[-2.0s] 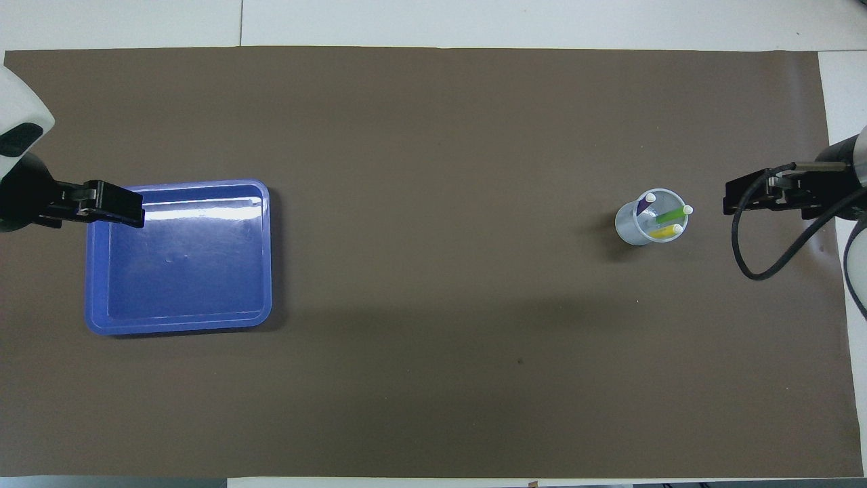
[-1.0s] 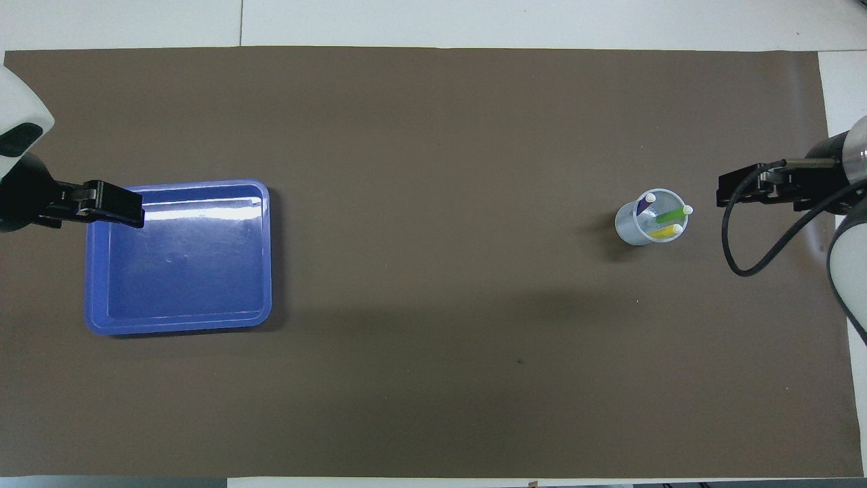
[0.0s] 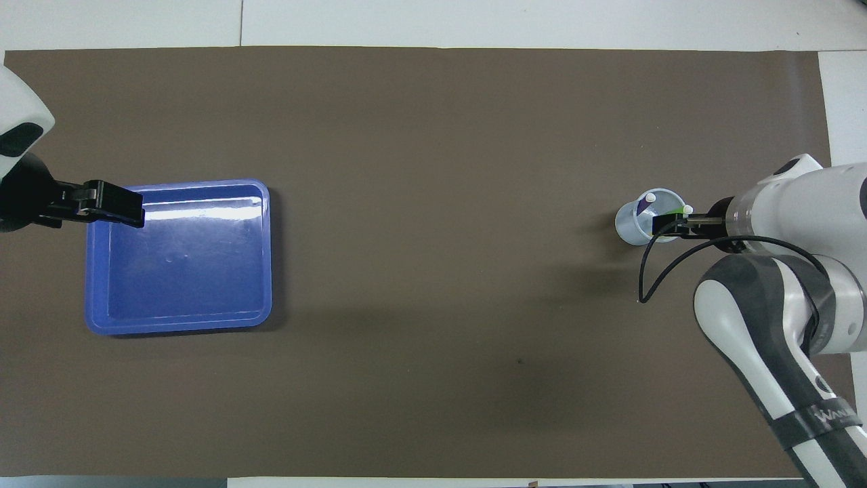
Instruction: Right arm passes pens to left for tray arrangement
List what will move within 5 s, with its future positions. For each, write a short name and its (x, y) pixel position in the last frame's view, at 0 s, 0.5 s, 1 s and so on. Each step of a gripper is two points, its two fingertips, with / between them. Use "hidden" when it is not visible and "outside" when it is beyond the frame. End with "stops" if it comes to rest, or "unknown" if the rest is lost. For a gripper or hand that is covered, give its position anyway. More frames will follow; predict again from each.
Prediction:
yellow pen: (661, 233) (661, 233) (661, 233) (672, 218) (678, 200) (600, 196) (505, 198) (426, 200) (376, 217) (357, 231) (355, 233)
robot's left gripper: (134, 217)/(57, 219) (134, 217)/(57, 219) (135, 217)/(57, 219) (136, 218)/(59, 219) (138, 218)/(60, 219) (175, 211)/(108, 238) (214, 162)/(182, 230) (273, 142)/(276, 220) (310, 156)/(321, 229) (343, 178)/(350, 248) (349, 189)/(354, 243)
robot's right gripper: (713, 233)/(658, 230) (696, 234)/(657, 232) (680, 233)/(670, 232) (697, 216)/(687, 216) (718, 201)/(707, 200) (633, 198)/(626, 190) (534, 205)/(529, 194) (450, 205)/(446, 191) (399, 222)/(395, 208) (382, 236)/(378, 222) (380, 237)/(376, 224)

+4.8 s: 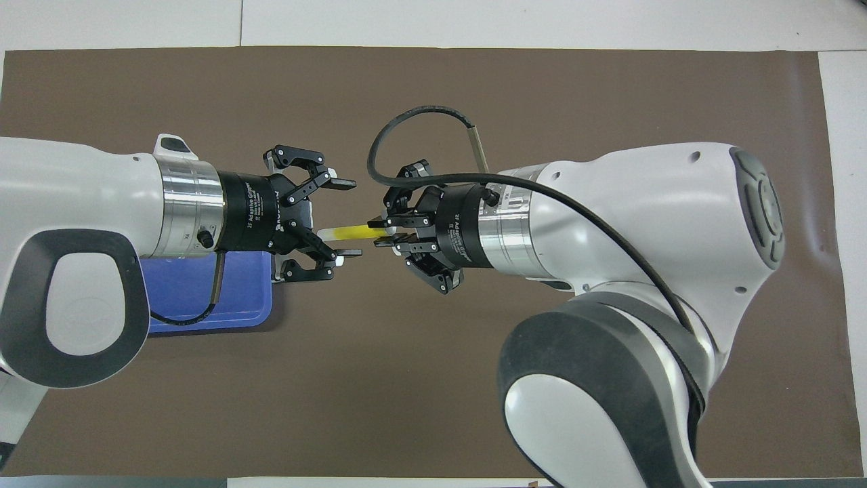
yellow pen: (355, 233) (355, 233) (357, 225) (357, 225) (356, 218) (318, 219) (267, 226) (214, 256) (211, 248) stops
robot's left gripper: (347, 185)/(353, 247) (348, 189)/(353, 241) (353, 207)/(355, 231) (354, 215)/(355, 229) (349, 210)/(350, 224) (322, 194)/(323, 208) (260, 211)/(256, 222) (212, 236)/(203, 241) (210, 236)/(200, 237) (222, 238)/(213, 239) (231, 237)/(201, 239)
robot's right gripper: (380, 237)/(376, 224) (380, 237)/(376, 224) (382, 232)/(377, 218) (382, 230)/(378, 217) (400, 248)/(381, 200) (463, 241)/(430, 179) (576, 218)/(526, 174) (650, 205)/(590, 179) (661, 211)/(597, 190) (671, 201)/(605, 188) (750, 192)/(680, 185)

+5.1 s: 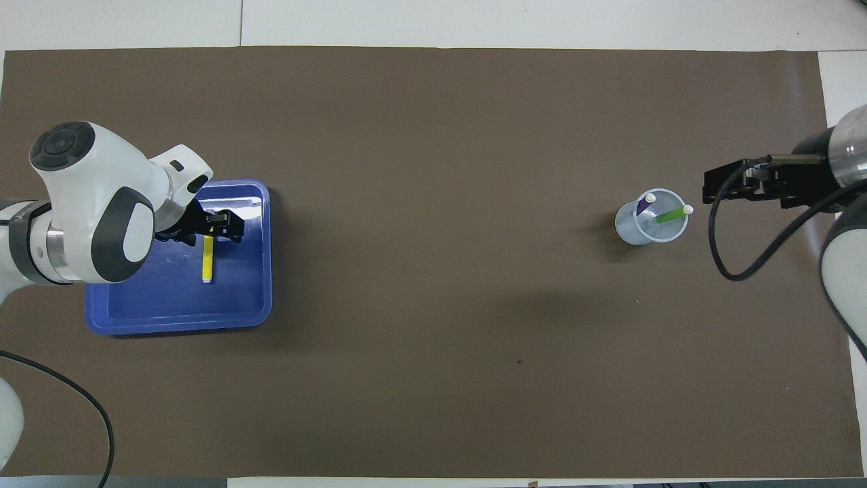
yellow pen: (209, 247) (196, 247) (188, 247) stops
green pen: (667, 217) (667, 217) (667, 217) (667, 217) (667, 217) (667, 217) (665, 217) (665, 214) (687, 212) (659, 220) (523, 214)
robot's left gripper: (235, 236)/(195, 239) (236, 233)/(189, 237) (236, 232)/(188, 236) (234, 229)/(186, 233) (218, 214)/(167, 219) (207, 199)/(151, 213) (207, 214)/(147, 234) (210, 221)/(150, 242) (216, 213)/(158, 238) (221, 206)/(166, 238) (230, 188)/(184, 234)
robot's right gripper: (776, 199)/(703, 194) (826, 230)/(748, 227) (823, 231)/(745, 229) (809, 218)/(734, 216) (745, 206)/(684, 209) (714, 212)/(663, 216) (699, 213)/(662, 216) (685, 210)/(675, 211) (717, 207)/(706, 208) (689, 218)/(678, 216) (541, 214)/(535, 205)

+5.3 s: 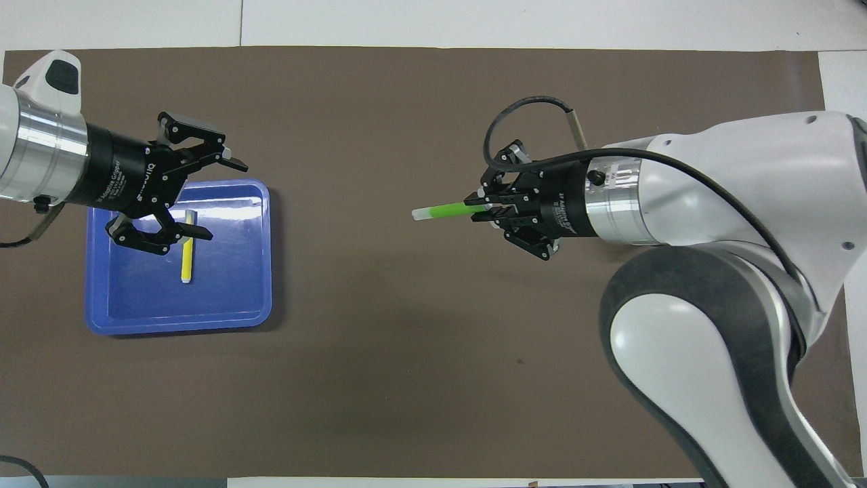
green pen: (451, 210) (363, 223) (329, 244) (329, 244) (329, 244) (329, 244) (329, 244) (329, 243) (328, 243) (320, 238) (264, 248)
robot's left gripper: (238, 167)/(206, 229) (274, 143)/(268, 218) (306, 165)/(314, 235) (307, 177)/(314, 246) (314, 188)/(320, 250) (326, 204)/(329, 250) (320, 210)/(322, 256) (325, 232)/(325, 249) (323, 236)/(324, 248) (319, 233)/(320, 246) (276, 224)/(274, 236)
robot's right gripper: (480, 213)/(474, 201) (382, 226)/(378, 212) (350, 247)/(345, 233) (350, 246)/(346, 232) (350, 247)/(345, 233) (349, 247)/(345, 233) (349, 247)/(345, 233) (350, 245)/(345, 231) (349, 247)/(344, 232) (419, 270)/(385, 213) (559, 249)/(507, 211)

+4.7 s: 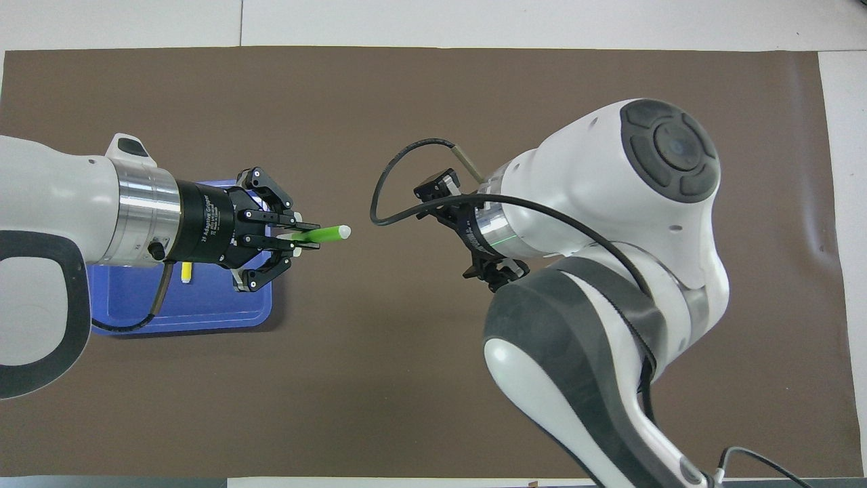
green pen: (317, 236) (242, 253) (164, 270) (136, 259) (138, 269) (142, 274) stops
purple pen: hidden hidden hidden hidden hidden hidden hidden (642, 204) (558, 212) (443, 210) (373, 212)
robot's left gripper: (311, 228)/(311, 241) (248, 229)/(245, 241) (167, 257)/(159, 263) (140, 254)/(132, 255) (142, 264)/(134, 265) (146, 269)/(138, 271) (156, 270)/(128, 275) (161, 268)/(115, 276) (151, 258)/(103, 266) (167, 219)/(115, 241) (201, 182)/(172, 241)
robot's right gripper: (462, 269)/(421, 215) (603, 241)/(548, 211) (675, 218)/(614, 209) (675, 207)/(622, 202) (672, 198)/(625, 193) (665, 202)/(628, 198) (654, 193)/(643, 192) (674, 193)/(662, 191) (585, 210)/(576, 203) (458, 214)/(453, 203) (394, 214)/(390, 200)

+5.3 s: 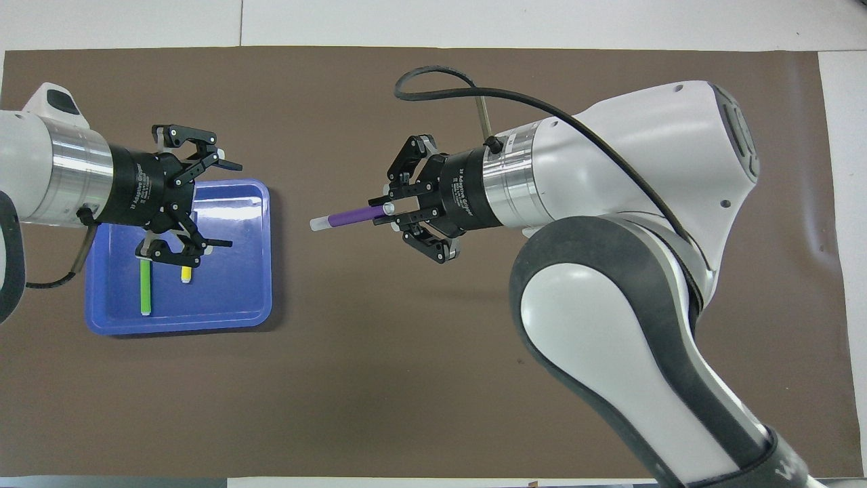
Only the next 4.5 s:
purple pen: (352, 217) (345, 219) (339, 226) (341, 226) (341, 227) (341, 229) (340, 230) (339, 232) (333, 232) (321, 227)
robot's left gripper: (233, 168)/(225, 237) (260, 163)/(276, 230) (317, 178)/(335, 245) (323, 189)/(339, 252) (339, 198)/(352, 258) (345, 212)/(351, 247) (340, 219)/(344, 248) (338, 226)/(340, 239) stops
robot's right gripper: (379, 218)/(376, 204) (371, 221)/(367, 207) (363, 228)/(359, 214) (364, 228)/(360, 214) (363, 230)/(359, 216) (363, 231)/(359, 217) (362, 232)/(358, 218) (362, 235)/(358, 221) (363, 235)/(358, 221) (438, 238)/(404, 179)

